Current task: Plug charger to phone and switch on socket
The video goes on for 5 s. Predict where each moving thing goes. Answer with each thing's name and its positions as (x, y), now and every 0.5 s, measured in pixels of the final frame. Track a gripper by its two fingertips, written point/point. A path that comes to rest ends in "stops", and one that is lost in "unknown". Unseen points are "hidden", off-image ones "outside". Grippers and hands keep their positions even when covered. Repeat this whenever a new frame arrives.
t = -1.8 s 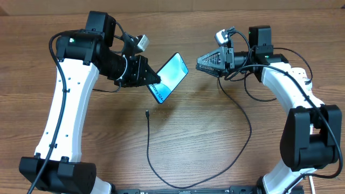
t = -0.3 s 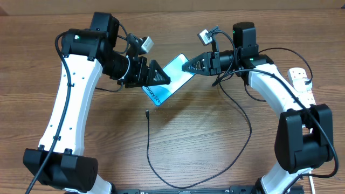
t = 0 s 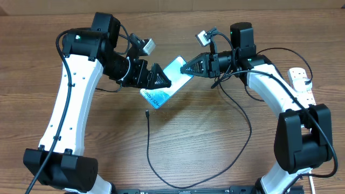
Galaxy S24+ phone: (167, 82) (154, 96) (158, 96) (157, 89) (153, 65) (142, 47) (115, 51) (112, 57) (112, 57) (112, 56) (112, 48)
robot's left gripper: (150, 83)/(168, 84) (163, 96)/(174, 100) (170, 99)/(170, 99) (167, 87)/(167, 87) (175, 51)/(175, 51) (144, 40)/(144, 40) (119, 48)/(119, 48) (117, 53)/(117, 53) (117, 53)/(117, 53) (117, 54)/(117, 54) (121, 43)/(121, 43)
robot's right gripper: (181, 71)/(181, 71) (168, 81)/(168, 81) (172, 80)/(170, 79) (188, 70)/(191, 73) (193, 84)/(204, 90) (166, 111)/(182, 111) (145, 120)/(156, 118) (147, 114)/(153, 113) (148, 114)/(150, 114) (152, 115)/(152, 115) (152, 91)/(152, 91)

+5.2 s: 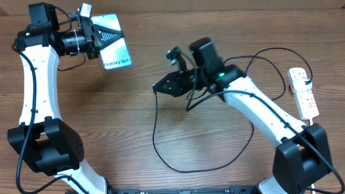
Galaxy S24+ phone: (112, 42) (125, 38) (142, 42) (142, 43) (145, 43) (143, 41) (138, 44) (132, 46) stops
black charging cable: (241, 107) (241, 107) (240, 106) (238, 104) (238, 103) (237, 102) (243, 106) (248, 110) stops
robot's left gripper: (122, 35)/(122, 35) (137, 32)/(137, 32) (154, 37)/(154, 37) (155, 37)/(155, 37) (158, 38)/(158, 38) (157, 37)/(157, 37) (147, 38)/(147, 38) (141, 42)/(141, 42) stops
robot's right gripper: (156, 89)/(156, 89) (152, 97)/(152, 97) (150, 94)/(150, 94) (150, 87)/(150, 87) (149, 84)/(149, 84) (148, 82)/(148, 82) (163, 87)/(163, 87) (206, 93)/(206, 93) (207, 98)/(207, 98) (204, 99)/(210, 98) (206, 103)/(209, 103)

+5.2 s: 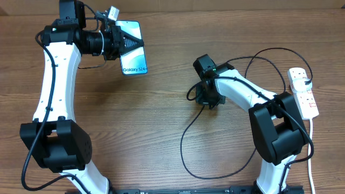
Galaxy S24+ phone: (132, 48) (132, 49) (132, 49) (132, 49) (132, 45) (133, 35) (140, 30) (145, 28) stops
black charging cable: (248, 110) (248, 110) (248, 110) (248, 110) (246, 105) (241, 101) (238, 99) (236, 98) stops
robot's left gripper: (141, 44)/(141, 44) (141, 45)/(141, 45) (141, 45)/(141, 45) (141, 45)/(141, 45) (141, 43)/(141, 43) (146, 29)/(146, 28) (153, 26)/(153, 26) (157, 23)/(157, 23) stops
robot's right gripper: (205, 102)/(209, 102) (206, 100)/(206, 101) (204, 99)/(207, 100) (204, 97)/(204, 97) (173, 84)/(173, 84) (158, 87)/(158, 87) (155, 78)/(155, 78) (153, 72)/(153, 72) (153, 69)/(153, 69) stops

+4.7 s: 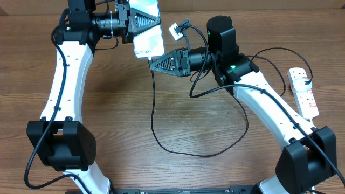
Galaxy S24+ phone: (147, 27) (147, 27) (146, 26) (145, 25) (143, 24) (142, 24) (142, 24) (141, 24) (141, 22) (140, 21) (140, 20)
robot's left gripper: (158, 23)/(158, 22) (158, 23)/(158, 22) (158, 22)/(158, 22) (158, 22)/(158, 22) (155, 21)/(155, 21) (152, 19)/(152, 19) (154, 22)/(154, 22) (153, 22)/(153, 22) (152, 20)/(152, 20) (151, 16)/(151, 16) (151, 15)/(151, 15)
robot's right gripper: (152, 67)/(152, 67) (152, 66)/(152, 66) (152, 65)/(152, 65) (155, 62)/(155, 62) (152, 61)/(152, 61) (148, 58)/(148, 58) (146, 56)/(146, 56) (150, 63)/(150, 63) (150, 58)/(150, 58) (150, 55)/(150, 55) (150, 55)/(150, 55)

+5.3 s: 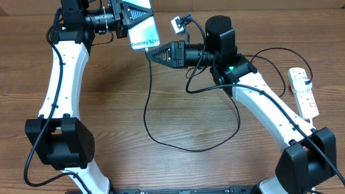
Galaxy S24+ phone: (140, 19) (139, 18) (140, 20) (143, 23) (147, 26) (147, 28) (149, 28) stops
robot's left gripper: (151, 15)/(151, 15) (151, 14)/(151, 14) (152, 16)/(152, 16) (154, 17)/(154, 17) (159, 21)/(159, 21) (162, 23)/(162, 23) stops
robot's right gripper: (150, 55)/(150, 55) (150, 54)/(150, 54) (149, 54)/(149, 54) (149, 55)/(150, 55) (156, 57)/(160, 56) (154, 70)/(158, 69) (154, 63)/(155, 63) (154, 64)/(156, 64) (154, 63)/(155, 63) (151, 65)/(152, 65) (151, 66)/(152, 66)

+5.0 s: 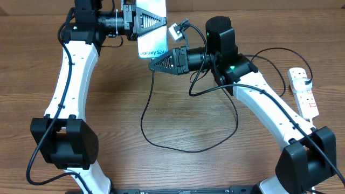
Galaxy S24+ phone: (151, 29) (151, 28) (150, 27) (150, 28) (152, 31) (153, 43) (157, 45) (162, 47) (165, 48) (165, 47) (166, 52)
robot's left gripper: (164, 23)/(164, 23) (164, 23)/(164, 23) (163, 22)/(163, 22) (162, 23)/(162, 23) (164, 26)/(164, 26) (165, 40)/(165, 40) (178, 46)/(178, 46) (177, 46)/(177, 46) (177, 45)/(177, 45) (176, 47)/(178, 43) (174, 47)/(178, 43)
robot's right gripper: (151, 66)/(152, 66) (151, 65)/(151, 65) (150, 64)/(150, 64) (150, 64)/(150, 64) (152, 59)/(159, 60) (164, 57)/(167, 57) (165, 61)/(166, 61) (165, 62)/(166, 63) (166, 63)/(166, 63) (166, 61)/(166, 61) (167, 66)/(167, 66)

